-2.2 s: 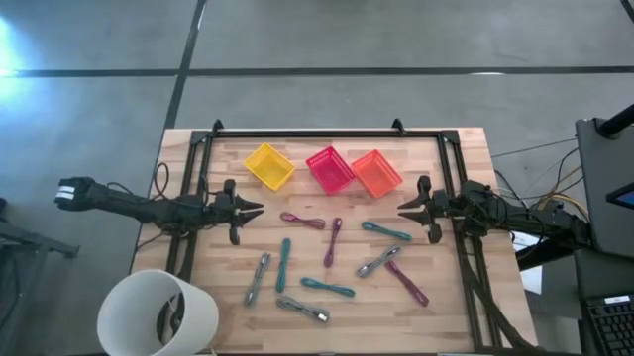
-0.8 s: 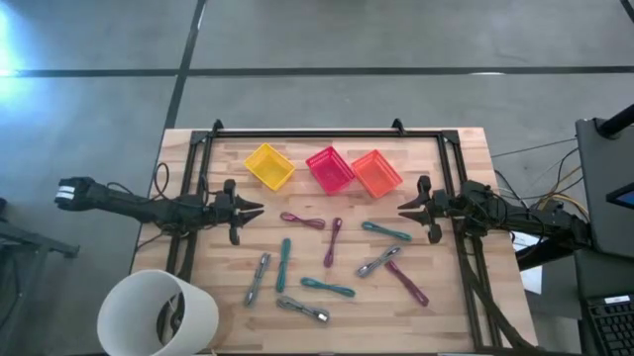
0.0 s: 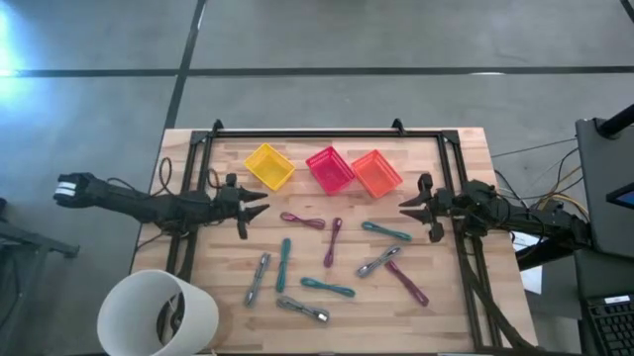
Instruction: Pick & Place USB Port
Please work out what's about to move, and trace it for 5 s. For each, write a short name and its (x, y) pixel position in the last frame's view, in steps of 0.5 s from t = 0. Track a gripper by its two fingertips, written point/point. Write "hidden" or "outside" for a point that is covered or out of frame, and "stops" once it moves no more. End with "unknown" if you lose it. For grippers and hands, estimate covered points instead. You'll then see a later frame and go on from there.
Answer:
purple USB cable: (303, 221) (303, 221) (303, 221) (303, 221) (303, 219) (304, 218) (295, 198) (280, 169) (266, 159) hidden hidden
robot's left gripper: (267, 195)/(270, 205) (281, 202)/(284, 213) (300, 212)/(303, 224) (304, 218)/(306, 230) (303, 216)/(305, 227) (304, 225)/(305, 226) (304, 199)/(304, 200) (279, 169)/(280, 170) (263, 163)/(264, 164) (257, 160)/(257, 161) (254, 165)/(254, 168)
robot's right gripper: (400, 211)/(399, 206) (406, 205)/(405, 199) (395, 210)/(393, 201) (387, 206)/(385, 197) (368, 215)/(368, 206) (358, 218)/(357, 209) (355, 216)/(354, 207) (353, 214)/(352, 206) stops

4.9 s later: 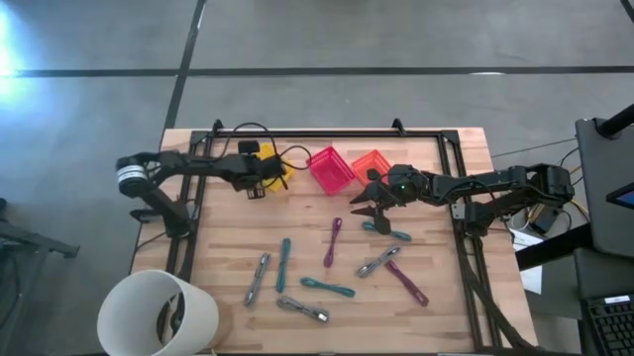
purple USB cable: (333, 242) (333, 242) (333, 242) (333, 242) (333, 242) (333, 242) (333, 242) (332, 241) (330, 240) (327, 235) (334, 211)
robot's left gripper: (254, 164)/(255, 166) (251, 161)/(251, 163) (259, 165)/(259, 167) (267, 168)/(265, 172) (269, 147)/(267, 155) (298, 170)/(300, 179) (294, 196)/(297, 204) (293, 209)/(296, 217) (281, 214)/(286, 222) (289, 217)/(294, 225) (290, 206)/(295, 214)
robot's right gripper: (351, 212)/(350, 204) (351, 212)/(350, 204) (351, 212)/(350, 204) (351, 212)/(350, 204) (351, 212)/(350, 204) (349, 221)/(347, 212) (336, 244)/(332, 234) (335, 244)/(330, 235) (333, 243)/(330, 237) (328, 238)/(328, 238) (335, 214)/(335, 213)

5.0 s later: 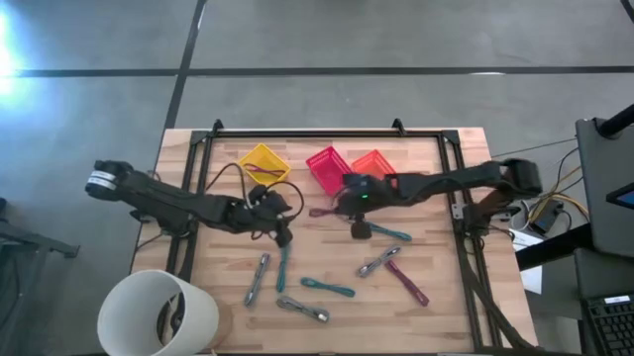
purple USB cable: (334, 211) (330, 207) (327, 204) (326, 204) (326, 205) (309, 196) (281, 180) (253, 165) (252, 164) (260, 171) (260, 169)
robot's left gripper: (290, 206)/(295, 214) (301, 203)/(305, 212) (309, 202)/(313, 212) (317, 197)/(321, 206) (319, 194)/(323, 202) (320, 196)/(322, 200) (307, 183)/(309, 186) (256, 158)/(260, 158) (255, 160)/(258, 160) stops
robot's right gripper: (335, 214)/(335, 213) (331, 207)/(331, 206) (324, 204)/(324, 203) (325, 207)/(325, 206) (325, 207)/(325, 206) (325, 209)/(325, 204) (330, 217)/(330, 206) stops

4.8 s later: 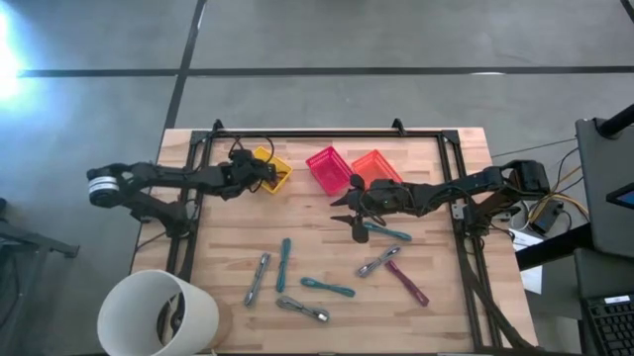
purple USB cable: (260, 171) (262, 167) (264, 168) (268, 169) stops
robot's left gripper: (253, 163)/(260, 163) (259, 156)/(267, 157) (260, 159)/(267, 161) (262, 167)/(264, 168) (266, 156)/(266, 156) (266, 161)/(266, 161) (269, 159)/(269, 159) (276, 155)/(276, 155) (276, 163)/(276, 163) (277, 156)/(277, 156) (291, 176)/(291, 177)
robot's right gripper: (331, 218)/(330, 207) (331, 218)/(330, 207) (331, 218)/(330, 207) (331, 218)/(330, 207) (331, 218)/(331, 207) (331, 218)/(331, 207) (332, 218)/(331, 207) (332, 218)/(331, 207) (332, 219)/(332, 208) (332, 219)/(332, 208) (350, 243)/(349, 232)

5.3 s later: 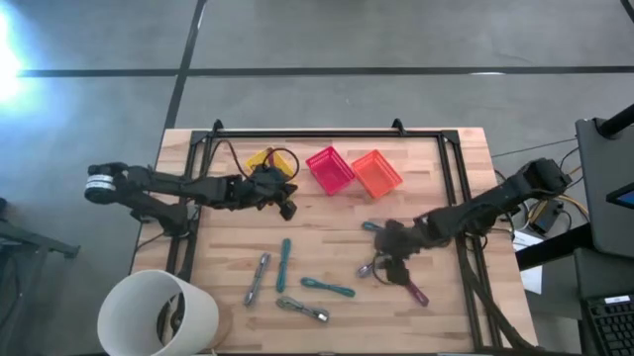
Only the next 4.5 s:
purple USB cable: (407, 283) (407, 281) (407, 279) (391, 268) (364, 216) (343, 201) (332, 201) stops
robot's left gripper: (296, 187)/(296, 187) (302, 192)/(304, 197) (301, 191)/(304, 197) (302, 191)/(305, 197) (308, 190)/(310, 197) (324, 197)/(327, 203) (332, 199)/(335, 206) (333, 196)/(335, 202) (334, 198)/(337, 204) (336, 203)/(336, 205)
robot's right gripper: (379, 268)/(379, 258) (402, 278)/(405, 269) (400, 276)/(401, 269) (381, 268)/(381, 267) (353, 212)/(353, 211) (337, 199)/(337, 198) (329, 198)/(329, 198) (329, 200)/(329, 199) (326, 198)/(326, 197) (323, 197)/(323, 196)

